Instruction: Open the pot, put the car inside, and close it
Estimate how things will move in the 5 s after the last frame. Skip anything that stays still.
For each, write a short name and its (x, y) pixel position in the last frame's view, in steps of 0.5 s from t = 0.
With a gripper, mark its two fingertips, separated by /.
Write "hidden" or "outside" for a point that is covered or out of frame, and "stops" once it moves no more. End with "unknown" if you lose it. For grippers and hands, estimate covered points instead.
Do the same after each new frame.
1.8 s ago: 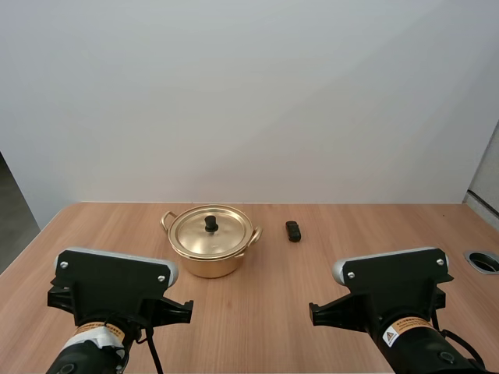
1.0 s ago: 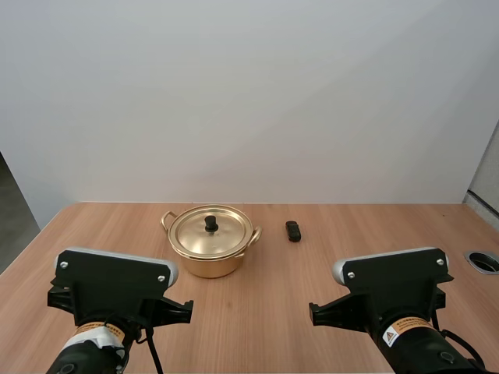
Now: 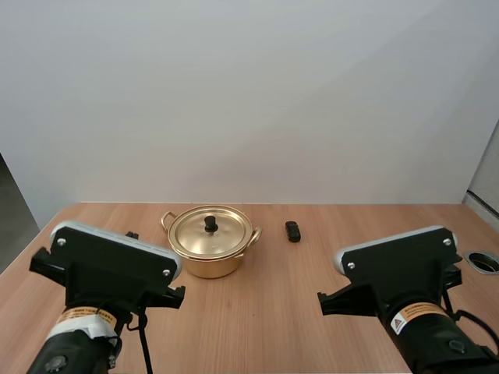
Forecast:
gold pot lid with black knob: (211, 231) (211, 231) (211, 231) (211, 231) (211, 231) (211, 231) (211, 228) (211, 227) (212, 212) (211, 183) (201, 142)
small black toy car: (293, 231) (293, 231) (293, 231) (293, 231) (293, 231) (293, 231) (293, 231) (293, 231) (293, 231) (287, 232) (255, 236)
robot's left gripper: (130, 239)/(130, 239) (84, 192)/(84, 192) (116, 141)/(116, 141) (161, 111)/(173, 116) (182, 153)/(212, 162) (200, 224)/(223, 228) (198, 234)/(218, 237) (206, 235)/(217, 236) (205, 210)/(217, 212) (206, 179)/(218, 180) (182, 99)/(196, 100)
robot's right gripper: (368, 257)/(368, 257) (474, 173)/(474, 173) (419, 158)/(419, 158) (357, 199)/(357, 199) (338, 180)/(338, 180) (330, 189)/(330, 189) (300, 204)/(300, 204) (292, 215)/(306, 211) (286, 223)/(306, 220) (290, 235)/(303, 234) (246, 183)/(260, 181)

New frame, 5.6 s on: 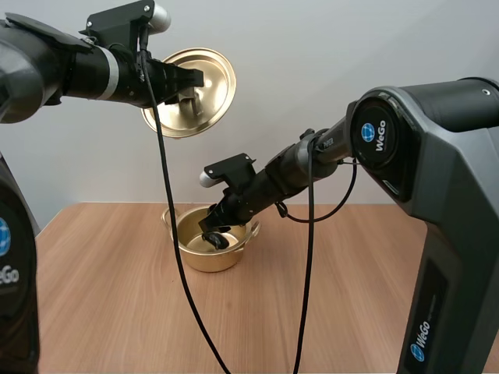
gold pot lid with black knob: (189, 93) (212, 136) (207, 215) (211, 228) stops
small black toy car: (216, 241) (210, 249) (210, 249) hidden hidden hidden hidden hidden hidden hidden hidden
robot's left gripper: (176, 91)/(190, 90) (199, 142)/(211, 142) (199, 212)/(209, 214) (207, 226)/(216, 228) (193, 177)/(221, 185) (157, 152)/(194, 161) (128, 180)/(175, 183) (85, 228)/(140, 226) (96, 232)/(150, 233) (111, 236)/(163, 243) (109, 242)/(160, 249)
robot's right gripper: (204, 232)/(221, 223) (267, 180)/(267, 180) (326, 152)/(326, 152) (325, 151)/(325, 151) (323, 152)/(323, 152) (321, 150)/(321, 150) (343, 146)/(343, 146) (399, 217)/(399, 217) (359, 269)/(359, 269) (376, 244)/(376, 244) (360, 234)/(360, 234)

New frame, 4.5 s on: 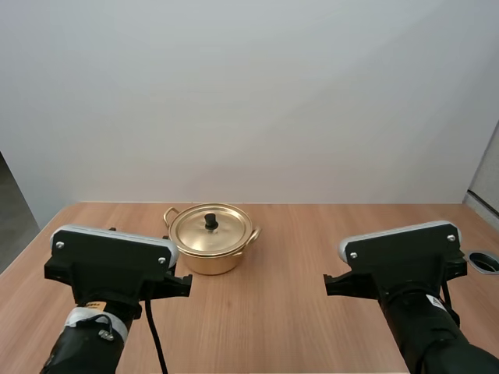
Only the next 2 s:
robot's left gripper: (111, 236)/(163, 243) (109, 242)/(160, 249) (102, 241)/(154, 245) (132, 264)/(132, 264) (132, 264)/(132, 264)
robot's right gripper: (376, 244)/(376, 244) (360, 234)/(360, 234) (333, 264)/(333, 264) (351, 275)/(351, 275) (357, 277)/(357, 277)

